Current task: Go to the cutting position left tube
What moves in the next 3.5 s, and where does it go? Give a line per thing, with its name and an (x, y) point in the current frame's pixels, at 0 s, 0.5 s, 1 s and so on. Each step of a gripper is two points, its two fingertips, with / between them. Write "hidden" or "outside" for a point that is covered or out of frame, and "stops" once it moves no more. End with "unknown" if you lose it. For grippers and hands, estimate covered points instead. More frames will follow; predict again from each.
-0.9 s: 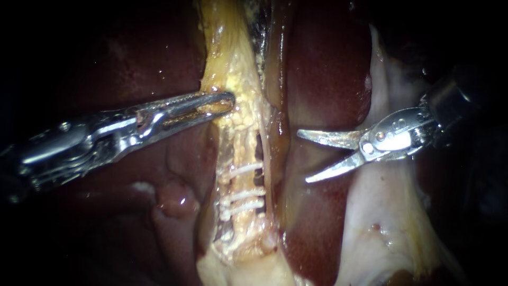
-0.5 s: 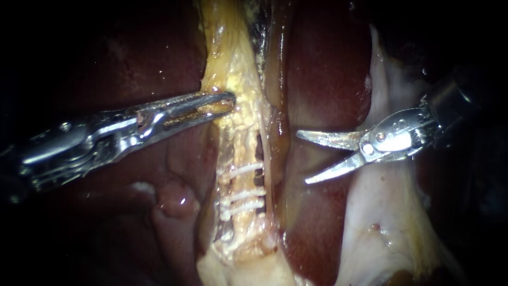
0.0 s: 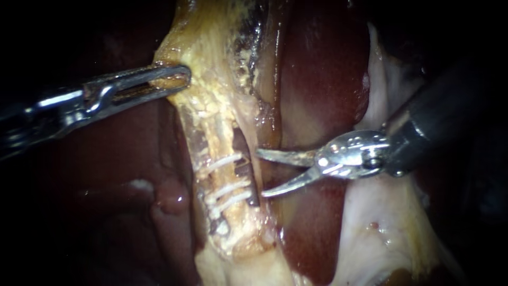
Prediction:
pale duct with white clips: (223, 176) (222, 177) (222, 178) (221, 178) (217, 179) (214, 179) (209, 180) (206, 181)
right gripper (scissors): (256, 152)/(263, 195) (248, 156)/(251, 196) (239, 161)/(238, 197) (230, 166)/(226, 199) (220, 175)/(215, 206) (210, 179)/(203, 209) (201, 180)/(193, 209) (197, 183)/(187, 211)

